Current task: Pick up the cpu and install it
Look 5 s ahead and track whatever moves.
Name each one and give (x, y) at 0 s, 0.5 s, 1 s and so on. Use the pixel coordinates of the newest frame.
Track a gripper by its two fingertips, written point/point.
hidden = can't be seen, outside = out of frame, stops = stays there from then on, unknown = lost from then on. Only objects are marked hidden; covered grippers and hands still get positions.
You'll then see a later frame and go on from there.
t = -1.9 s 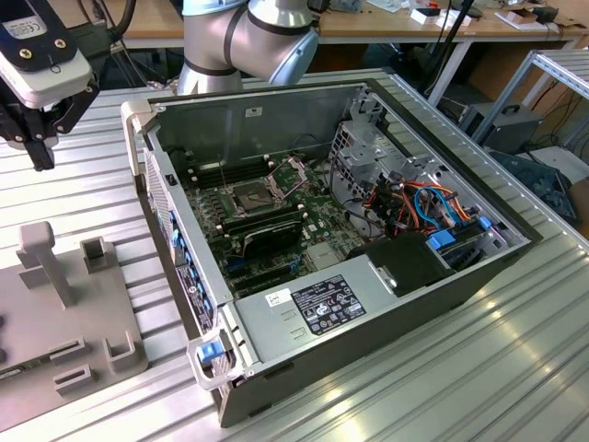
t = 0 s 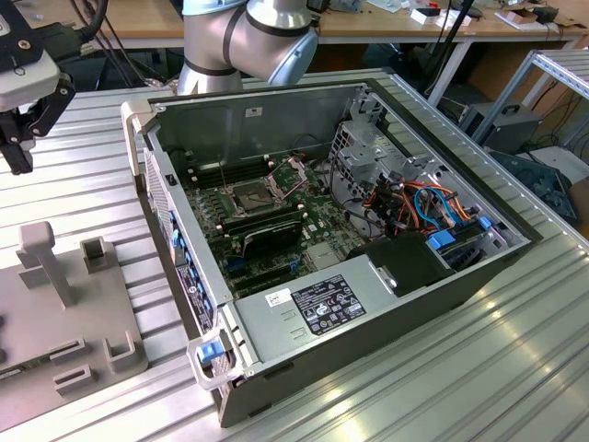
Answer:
gripper: (25, 171)/(24, 171) (17, 172)/(16, 172) (9, 173)/(8, 173) (7, 174)/(6, 174) (6, 174)/(6, 174) (4, 174)/(3, 174) outside outside outside outside outside

